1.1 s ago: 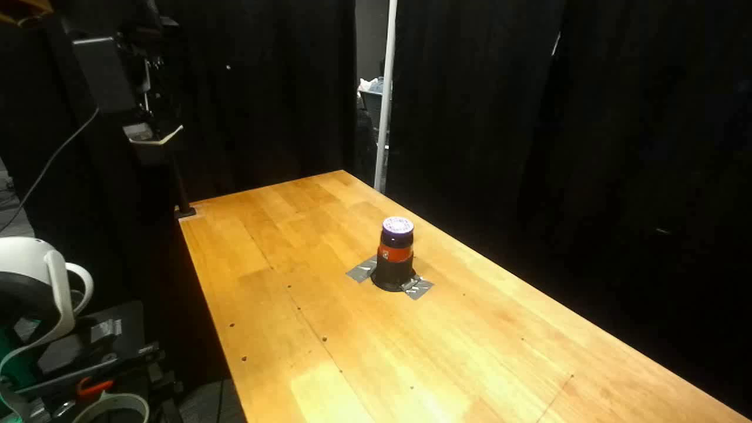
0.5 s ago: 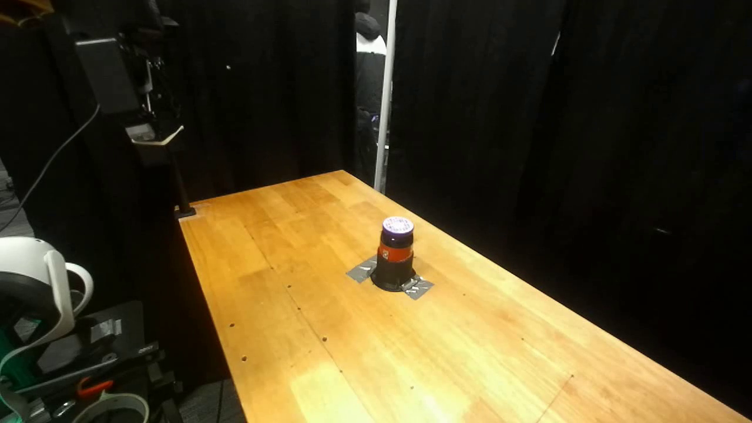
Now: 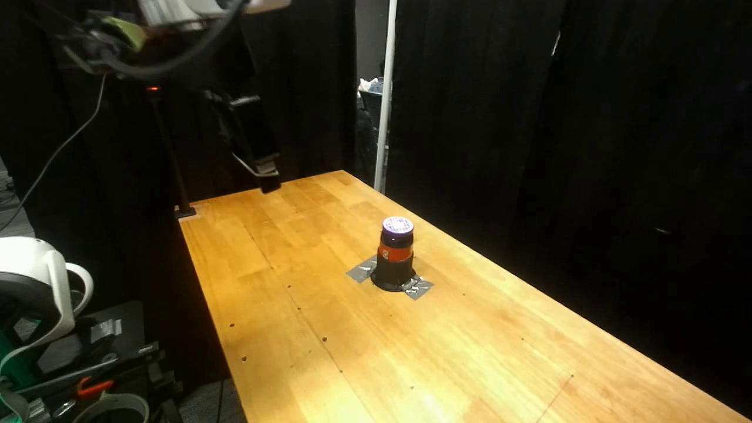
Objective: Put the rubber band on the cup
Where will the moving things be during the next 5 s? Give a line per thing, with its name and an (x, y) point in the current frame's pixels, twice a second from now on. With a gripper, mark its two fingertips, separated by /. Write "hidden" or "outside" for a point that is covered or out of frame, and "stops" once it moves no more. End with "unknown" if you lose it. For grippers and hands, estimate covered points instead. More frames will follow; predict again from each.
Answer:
thin beige rubber band: (254, 165) (314, 187) (363, 196) (395, 207) (405, 213) (403, 223) (395, 232) (388, 237) (387, 240) (386, 243) (381, 243)
gripper: (267, 190)/(246, 170) (330, 210)/(295, 188) (378, 215)/(344, 198) (415, 224)/(380, 210) (421, 231)/(387, 218) (419, 241)/(386, 226) (411, 249)/(378, 232) (391, 258)/(359, 240) (382, 265)/(361, 253) (366, 270)/(361, 268) (362, 262)/(356, 259)

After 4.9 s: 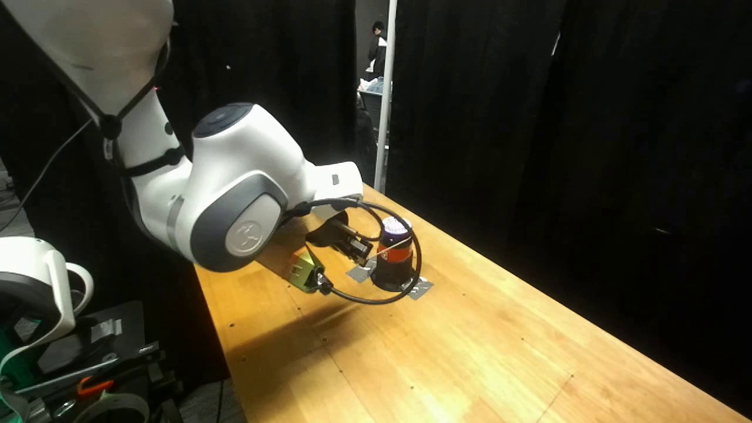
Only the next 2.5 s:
thin beige rubber band: (382, 243) (373, 241) (390, 237) (397, 235) stops
gripper: (363, 264)/(357, 261) (345, 253)/(339, 250) (357, 236)/(351, 234) (351, 253)/(347, 251) (341, 295)/(337, 292) (321, 341)/(314, 334)

